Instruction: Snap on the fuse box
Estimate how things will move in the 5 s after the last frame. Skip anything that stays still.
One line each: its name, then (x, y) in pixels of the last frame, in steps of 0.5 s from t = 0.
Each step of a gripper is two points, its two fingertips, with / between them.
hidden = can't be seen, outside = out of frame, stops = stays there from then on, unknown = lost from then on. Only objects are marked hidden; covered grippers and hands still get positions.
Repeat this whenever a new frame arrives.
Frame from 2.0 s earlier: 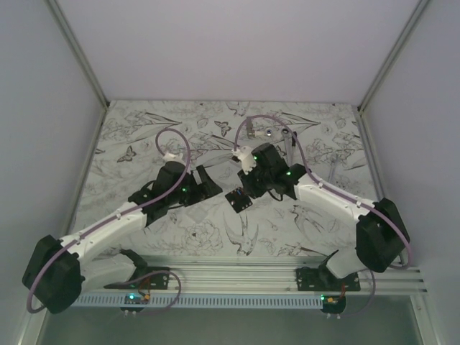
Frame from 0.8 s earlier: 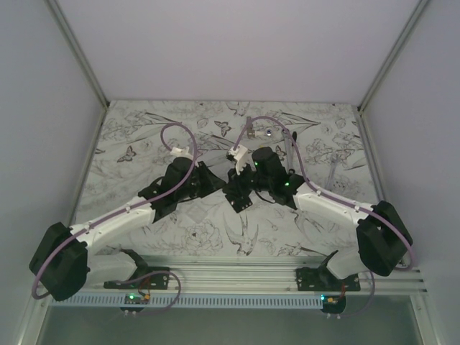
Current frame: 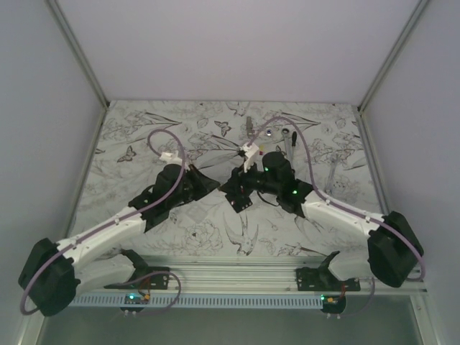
orange blade fuse: (218, 188) (215, 183) (219, 178) (222, 175) (224, 173) (226, 174) (234, 180) (244, 190) hidden hidden hidden
left gripper: (220, 185)/(218, 183) (214, 180)/(214, 178) (218, 176)/(218, 173) (222, 172)/(221, 170) (223, 171)/(222, 169) (219, 174)/(216, 172) (207, 184)/(201, 182) (201, 196)/(193, 192) (196, 196)/(189, 191) (191, 196)/(185, 191) (191, 196)/(184, 190)
right gripper: (219, 188)/(223, 191) (221, 183)/(224, 188) (222, 176)/(224, 181) (223, 175)/(223, 178) (224, 173)/(223, 176) (226, 175)/(226, 177) (234, 180)/(235, 183) (244, 188)/(247, 192) (243, 191)/(246, 194) stops

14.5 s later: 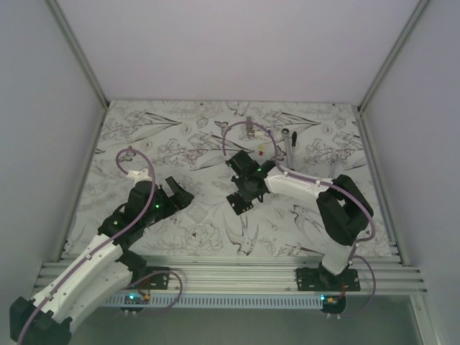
yellow blade fuse: (261, 147) (261, 147) (261, 147) (261, 147) (261, 147) (261, 148) (262, 151) (262, 155) (264, 160) (269, 187) (269, 188)
red blade fuse: (261, 153) (261, 153) (261, 153) (261, 153) (261, 153) hidden hidden hidden (263, 164) (271, 190) (272, 191)
right gripper: (244, 195)/(247, 198) (244, 196)/(247, 199) (244, 196)/(247, 199) (243, 196)/(246, 199) (241, 192)/(245, 195) (241, 184)/(247, 187) (247, 175)/(254, 177) (253, 165)/(262, 167) (259, 159)/(270, 160) (264, 186)/(274, 185) (264, 189)/(274, 187)

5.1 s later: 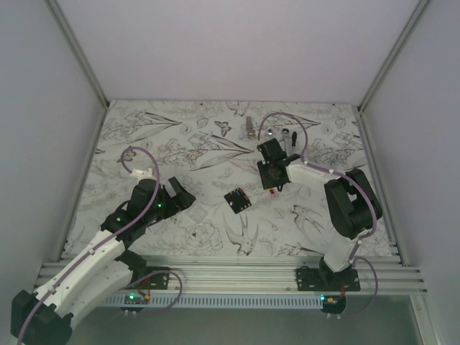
yellow blade fuse: (270, 188) hidden hidden hidden hidden hidden hidden hidden (215, 189) stops
left gripper: (195, 198)/(188, 192) (196, 198)/(188, 192) (200, 196)/(195, 190) (206, 192)/(207, 185) (211, 188)/(220, 181) (217, 186)/(224, 181) (219, 184)/(222, 181) (217, 185)/(219, 182) (214, 189)/(214, 187) stops
right gripper: (264, 189)/(275, 187) (266, 190)/(272, 188) (258, 189)/(262, 189) (244, 187)/(247, 189) (230, 186)/(232, 188) (222, 185)/(224, 188) (219, 185)/(221, 188) (220, 182)/(220, 187) (224, 176)/(219, 186) (219, 185)/(216, 196) (216, 187)/(214, 197)

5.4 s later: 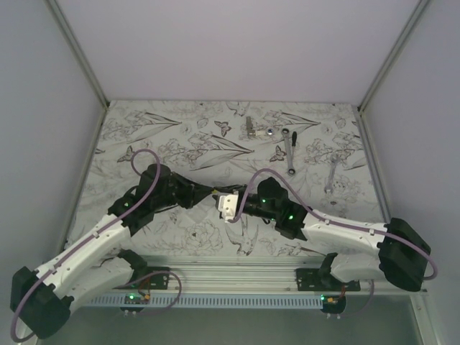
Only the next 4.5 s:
left gripper: (212, 192)/(214, 189) (212, 192)/(213, 188) (205, 194)/(203, 190) (199, 197)/(193, 192) (194, 201)/(189, 195) (190, 209)/(193, 201) stops
right gripper: (214, 188)/(213, 196) (213, 189)/(213, 193) (220, 189)/(221, 192) (227, 189)/(228, 192) (234, 192)/(237, 195) (241, 196)/(244, 198) stops

